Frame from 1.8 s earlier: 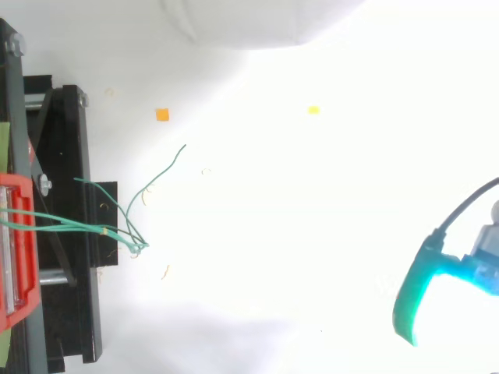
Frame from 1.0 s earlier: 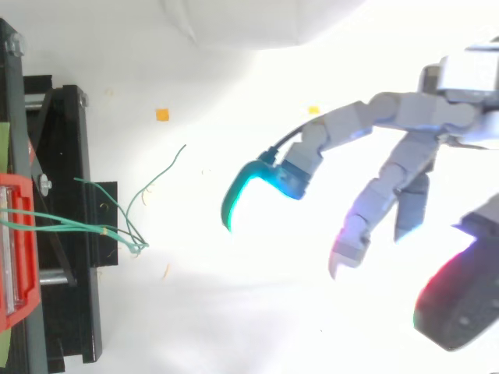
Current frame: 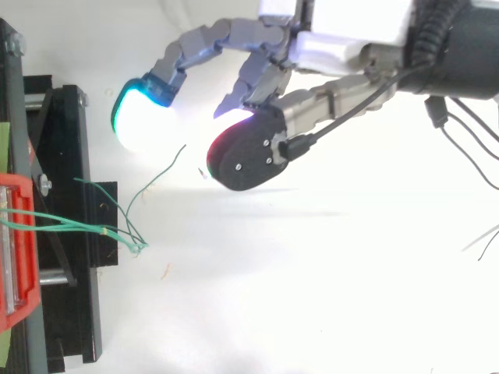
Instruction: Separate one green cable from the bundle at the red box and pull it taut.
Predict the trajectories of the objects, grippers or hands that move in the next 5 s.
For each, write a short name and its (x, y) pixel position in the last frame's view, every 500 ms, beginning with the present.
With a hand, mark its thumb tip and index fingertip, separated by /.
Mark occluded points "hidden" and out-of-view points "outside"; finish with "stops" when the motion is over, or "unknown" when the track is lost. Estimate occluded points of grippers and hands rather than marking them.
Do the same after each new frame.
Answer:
green cable: (84, 226) (84, 226) (83, 227) (83, 225) (85, 225) (99, 224) (105, 222) (106, 219) (101, 204) (107, 205) (111, 206)
green cable: (101, 228) (101, 228) (100, 229) (100, 228) (103, 229) (114, 229) (123, 228) (125, 224) (121, 210) (127, 210) (133, 210)
green cable: (121, 238) (121, 238) (120, 239) (119, 238) (122, 238) (136, 233) (144, 232) (145, 231) (140, 216) (147, 215) (152, 214)
robot hand: (204, 162)/(134, 145) (184, 209)/(119, 182) (163, 257)/(100, 225) (155, 275)/(99, 245) (154, 276)/(108, 252) (145, 269)/(132, 268) (139, 269)/(142, 270) (133, 274)/(139, 268) (120, 260)/(134, 253) (119, 245)/(145, 248) (118, 233)/(154, 243)

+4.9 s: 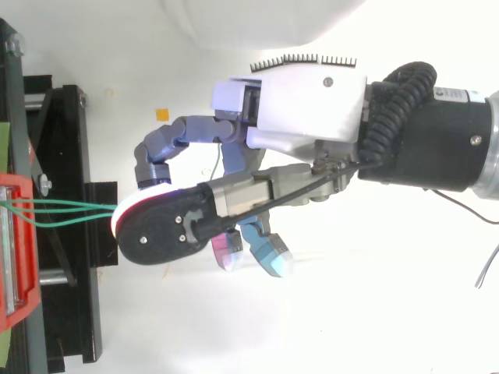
green cable: (111, 206) (111, 205) (111, 203) (111, 202) (111, 203) (111, 203) (111, 203) (111, 204) (111, 204) (108, 196) (100, 182)
green cable: (133, 210) (133, 209) (133, 208) (133, 207) (133, 207) (133, 208) (133, 208) (133, 209) (133, 210) (129, 209) (97, 226)
green cable: (152, 214) (152, 213) (152, 213) (152, 212) (152, 214) (152, 215) (152, 217) (152, 219) (152, 220) (148, 218) (125, 233)
robot hand: (118, 232)/(154, 243) (121, 239)/(154, 244) (124, 245)/(155, 245) (125, 244)/(155, 246) (116, 213)/(157, 247) (112, 197)/(157, 247) (111, 191)/(156, 248) (117, 207)/(155, 247) (133, 259)/(154, 244) (107, 189)/(147, 240) (115, 230)/(136, 224)

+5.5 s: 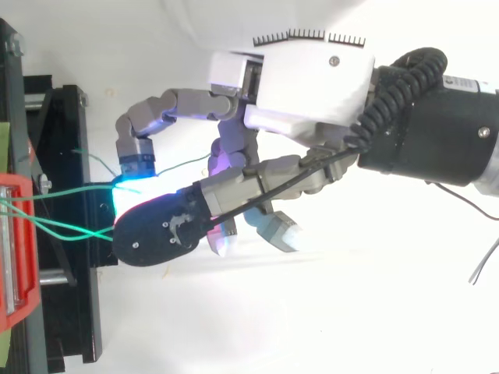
green cable: (101, 187) (101, 188) (100, 189) (104, 189) (113, 193) (124, 197) (135, 200) (145, 204) (140, 202) (129, 200) (126, 199)
green cable: (103, 231) (101, 231) (98, 232) (99, 233) (97, 227) (104, 234) (111, 243) (114, 248) (112, 248) (105, 246) (104, 247)
green cable: (131, 243) (129, 243) (128, 242) (126, 243) (121, 251) (124, 254) (127, 253) (125, 255) stops
robot hand: (116, 240)/(137, 231) (115, 238)/(138, 232) (113, 237)/(139, 233) (124, 234)/(150, 228) (159, 229)/(183, 220) (201, 227)/(223, 215) (232, 230)/(252, 215) (258, 235)/(275, 218) (249, 238)/(265, 220) (227, 242)/(242, 224) (222, 243)/(236, 225)

